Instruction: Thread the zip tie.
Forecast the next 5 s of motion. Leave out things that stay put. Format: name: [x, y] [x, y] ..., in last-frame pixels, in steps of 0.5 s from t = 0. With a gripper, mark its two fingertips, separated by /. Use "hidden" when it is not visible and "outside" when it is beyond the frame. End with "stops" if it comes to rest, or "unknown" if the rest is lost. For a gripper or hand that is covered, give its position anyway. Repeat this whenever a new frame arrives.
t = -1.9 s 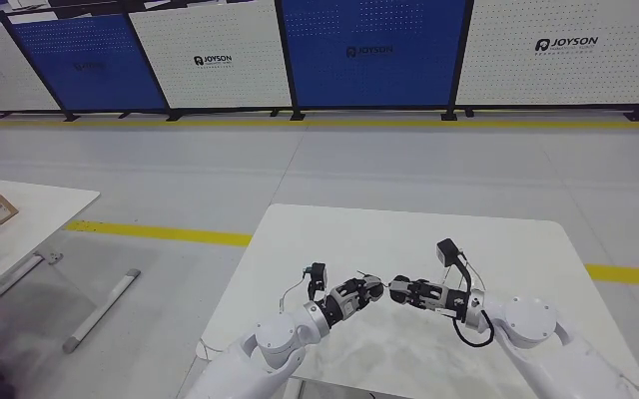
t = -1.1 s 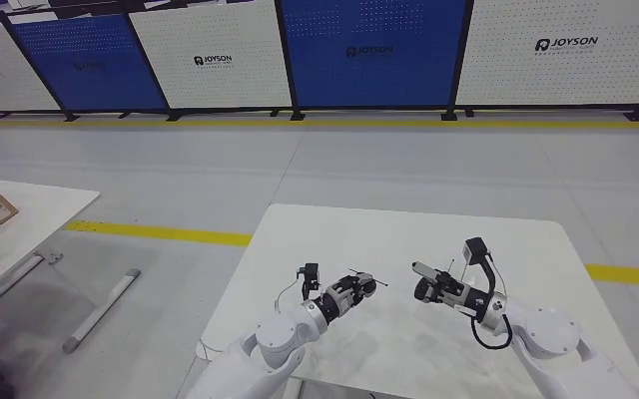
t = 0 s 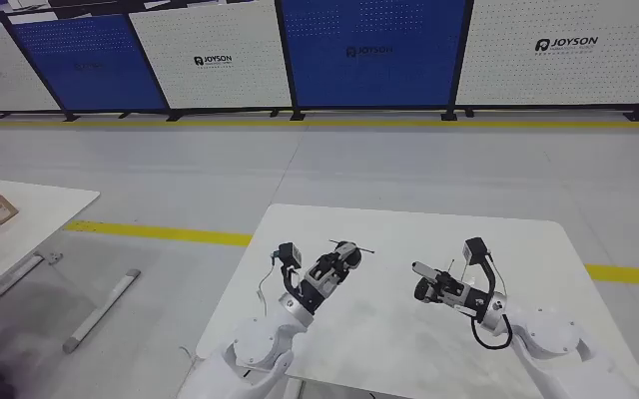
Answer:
black zip tie: [351, 246] [339, 240] [342, 253] [345, 262] [343, 257] [336, 245] [326, 238] [316, 231] [313, 232] [319, 244] [326, 255]
robot's left gripper: [354, 242]/[354, 241] [341, 234]/[340, 234] [345, 244]/[345, 244] [349, 259]/[349, 258] [349, 259]/[349, 258] [333, 234]/[333, 234] [319, 229]/[319, 229] [302, 214]/[302, 214] [320, 232]/[320, 231] [324, 236]/[324, 236] [329, 251]/[329, 251]
robot's right gripper: [415, 264]/[416, 286] [415, 264]/[416, 286] [415, 264]/[416, 286] [417, 263]/[416, 286] [460, 245]/[448, 280] stops

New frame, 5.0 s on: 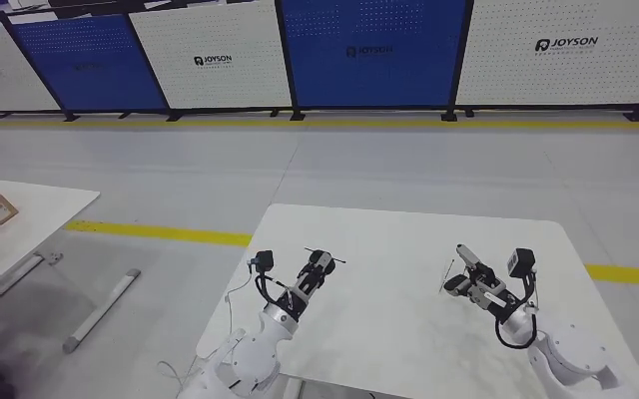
black zip tie: [326, 255] [320, 250] [312, 240] [316, 241] [324, 248] [330, 256] [335, 264] stops
robot's left gripper: [329, 251]/[329, 251] [326, 245]/[326, 245] [315, 238]/[315, 238] [306, 226]/[306, 225] [326, 240]/[326, 240] [330, 251]/[331, 251] [340, 260]/[340, 260] stops
robot's right gripper: [460, 245]/[448, 280] [460, 245]/[448, 280] [460, 245]/[448, 280] [460, 245]/[448, 280] [460, 245]/[448, 280] [460, 245]/[448, 280] [460, 245]/[448, 280] [460, 245]/[448, 280] [460, 245]/[448, 280] [461, 241]/[462, 274] [453, 261]/[493, 286]

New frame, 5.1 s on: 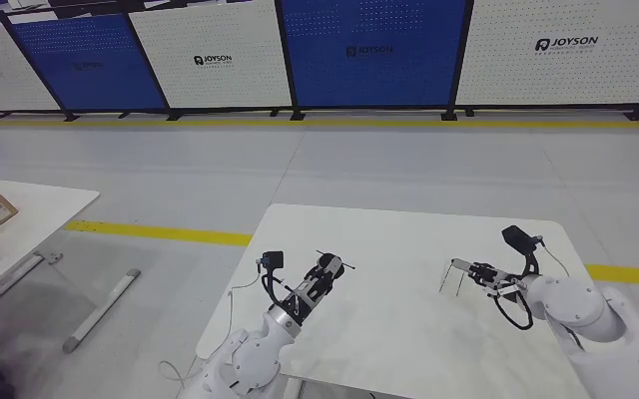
robot's right gripper: [452, 261]/[491, 286] [453, 261]/[491, 286] [453, 261]/[491, 286] [453, 261]/[491, 286] [461, 263]/[513, 278] [464, 264]/[513, 280] [478, 268]/[523, 289] [457, 256]/[501, 271] [444, 258]/[487, 275] [442, 257]/[485, 273] [438, 253]/[480, 273]

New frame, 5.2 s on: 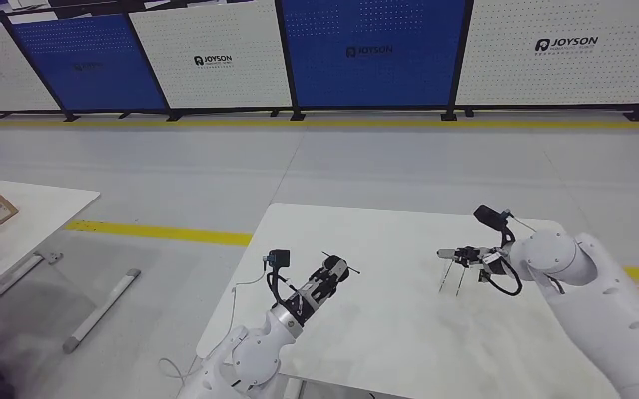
robot's right gripper: [438, 253]/[480, 273] [442, 251]/[491, 268] [443, 252]/[492, 268] [452, 261]/[484, 271] [456, 269]/[475, 276] [456, 271]/[469, 276] [454, 272]/[471, 278] [455, 274]/[468, 279] [457, 277]/[464, 280] [460, 275]/[460, 275] [462, 268]/[463, 268]

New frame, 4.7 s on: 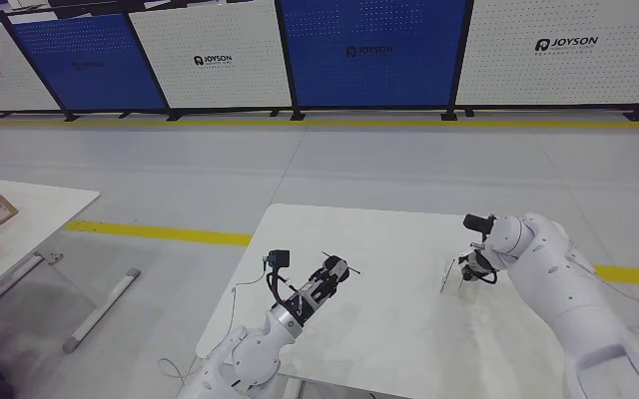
black zip tie: [341, 262] [341, 262] [341, 262] [341, 262] [341, 262] [341, 262] [341, 262] [347, 263] [353, 264] [358, 264] [366, 269]
black zip tie: [464, 274] [464, 270] [465, 268] [473, 262] [483, 255] [485, 256] [489, 265] [484, 266] [479, 267] stops
robot's left gripper: [345, 259]/[346, 259] [345, 259]/[346, 259] [345, 259]/[346, 259] [345, 259]/[346, 259] [345, 259]/[346, 259] [345, 259]/[346, 259] [345, 259]/[346, 259] [345, 259]/[346, 259] [345, 259]/[346, 259] [362, 261]/[363, 261] [377, 270]/[377, 270]
robot's right gripper: [462, 272]/[462, 273] [463, 268]/[464, 268] [466, 267]/[466, 267] [466, 256]/[467, 256] [483, 252]/[483, 253] [483, 249]/[484, 249] [487, 262]/[488, 262] [487, 261]/[487, 262] [472, 264]/[472, 264] stops

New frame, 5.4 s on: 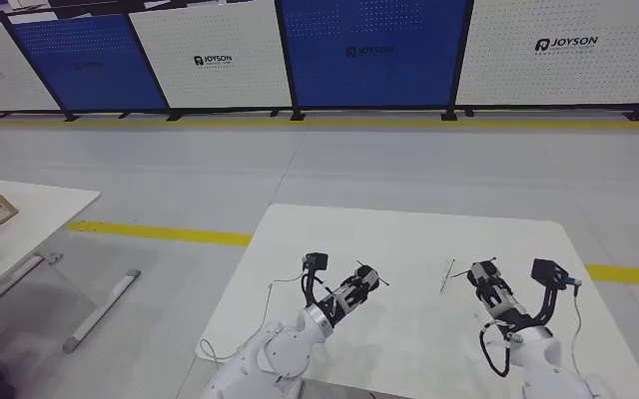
black zip tie: [474, 267] [456, 276] [436, 273] [429, 275] [424, 276] [422, 277] [420, 277] stops
robot's right gripper: [472, 264]/[473, 264] [459, 272]/[459, 273] [436, 269]/[436, 269] [434, 269]/[434, 270] [424, 271]/[425, 271] [421, 273]/[422, 274] stops

